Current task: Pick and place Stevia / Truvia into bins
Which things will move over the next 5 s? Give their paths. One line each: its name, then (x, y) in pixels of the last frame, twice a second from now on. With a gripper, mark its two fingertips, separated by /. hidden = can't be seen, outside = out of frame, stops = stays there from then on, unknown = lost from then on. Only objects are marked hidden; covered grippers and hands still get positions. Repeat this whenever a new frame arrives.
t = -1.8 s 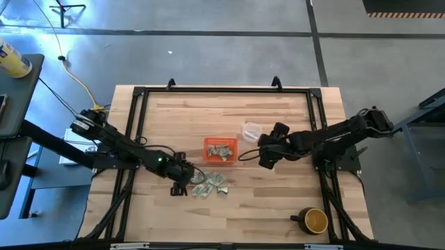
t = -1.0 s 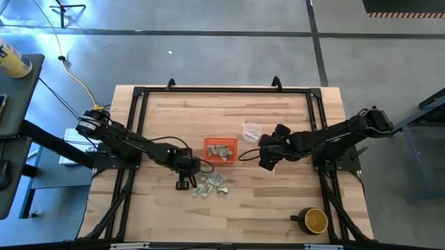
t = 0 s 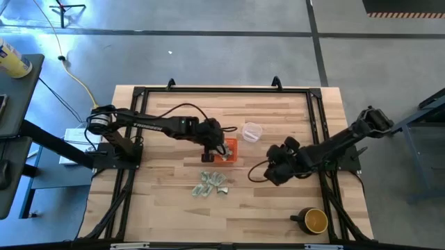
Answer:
green sweetener packet: (198, 190) (198, 190) (198, 190) hidden hidden hidden hidden (203, 176) (219, 149) stops
robot's left gripper: (221, 143)/(221, 146) (208, 152)/(207, 163) (206, 171)/(202, 181) (198, 183)/(197, 191) (200, 187)/(203, 196) (197, 183)/(201, 191) (199, 184)/(199, 186) (189, 175)/(189, 175) (216, 142)/(216, 143) (199, 153)/(199, 164) (195, 173)/(194, 181)

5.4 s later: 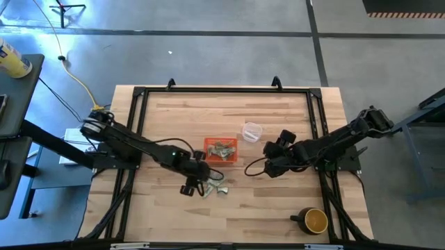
green sweetener packet: hidden hidden hidden (204, 168) (217, 155) (219, 151) stops
robot's left gripper: (205, 173)/(202, 183) (204, 172)/(201, 178) (198, 175)/(198, 176) (195, 172)/(195, 172) (217, 144)/(217, 148) (203, 167)/(199, 177) (186, 182)/(185, 190) (177, 183)/(178, 191) (170, 175)/(170, 182) stops
robot's right gripper: (267, 153)/(271, 144) (267, 153)/(272, 144) (267, 151)/(272, 142) (267, 150)/(272, 142) (268, 151)/(273, 143) (261, 162)/(263, 153) (241, 183)/(239, 173) (226, 193)/(226, 183) (222, 196)/(222, 186) (224, 188)/(225, 187) (219, 167)/(219, 166)

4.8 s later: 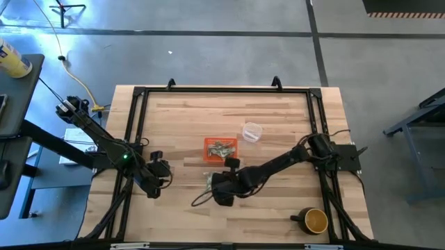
green sweetener packet: (207, 191) (207, 191) (207, 191) (207, 191) (207, 191) (207, 191) (210, 183) (215, 171) (220, 158) (223, 152) (224, 151)
robot's left gripper: (170, 174)/(170, 182) (175, 174)/(175, 182) (177, 172)/(179, 179) (194, 178)/(194, 185) (209, 183)/(211, 193) (203, 187)/(207, 196) (204, 183)/(207, 191) (202, 183)/(202, 183) (208, 162)/(208, 163) (217, 146)/(218, 151) (203, 163)/(202, 174)
robot's right gripper: (221, 178)/(221, 178) (227, 149)/(227, 149) (227, 153)/(227, 146) (241, 163)/(240, 153) (266, 162)/(267, 152) (268, 157)/(271, 148) (268, 153)/(270, 144) (267, 151)/(271, 142) (267, 151)/(270, 142) (266, 153)/(269, 144) (257, 162)/(257, 152)

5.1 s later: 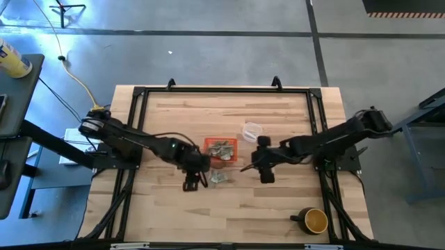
green sweetener packet: (220, 147) (220, 147) (220, 147) (219, 148) (218, 149) (218, 149) (218, 149) (218, 149) (216, 144) (214, 140) (214, 140)
green sweetener packet: (218, 151) (218, 151) (218, 151) (217, 151) (216, 152) (216, 152) (216, 152) (216, 152) (214, 147) stops
green sweetener packet: (224, 151) (224, 151) (224, 151) (223, 151) (222, 152) (222, 152) (222, 152) (222, 152) hidden (220, 142) (220, 142)
robot's left gripper: (200, 169)/(200, 180) (189, 182)/(191, 191) (172, 177)/(174, 186) (168, 170)/(170, 180) (170, 168)/(172, 177) stops
robot's right gripper: (253, 167)/(252, 157) (235, 182)/(232, 172) (222, 185)/(220, 176) (223, 177)/(223, 173) (228, 173)/(228, 173) (224, 150)/(224, 149) (227, 160)/(226, 149) (231, 174)/(231, 172) (222, 159)/(222, 159) (228, 171)/(226, 166) (222, 175)/(219, 166)

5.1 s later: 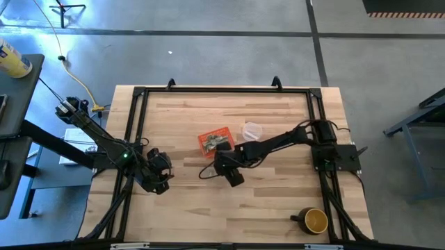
robot's left gripper: (172, 168)/(174, 177) (172, 168)/(174, 177) (172, 168)/(174, 177) (172, 168)/(175, 176) (178, 169)/(180, 177) (203, 174)/(199, 183) (213, 170)/(206, 177) (212, 172)/(210, 175) (215, 166)/(215, 166) (215, 137)/(215, 138) (208, 146)/(208, 147)
robot's right gripper: (222, 173)/(219, 164) (221, 169)/(219, 162) (227, 166)/(226, 165) (221, 147)/(221, 146) (222, 142)/(223, 134) (249, 158)/(247, 147) (261, 163)/(261, 151) (262, 163)/(263, 152) (261, 159)/(262, 148) (264, 161)/(265, 153) (263, 165)/(263, 158)

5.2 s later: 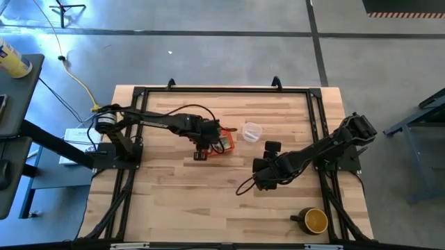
robot's left gripper: (208, 143)/(208, 146) (211, 143)/(210, 149) (198, 136)/(198, 140) (184, 146)/(183, 150) (193, 153)/(191, 158) (179, 148)/(176, 152) (174, 148)/(172, 152) (177, 150)/(175, 154) stops
robot's right gripper: (262, 165)/(263, 157) (260, 164)/(261, 157) (255, 133)/(258, 128) (270, 118)/(273, 114) (272, 140)/(271, 136) (281, 140)/(280, 135) (282, 146)/(280, 141) (281, 152)/(279, 147) stops

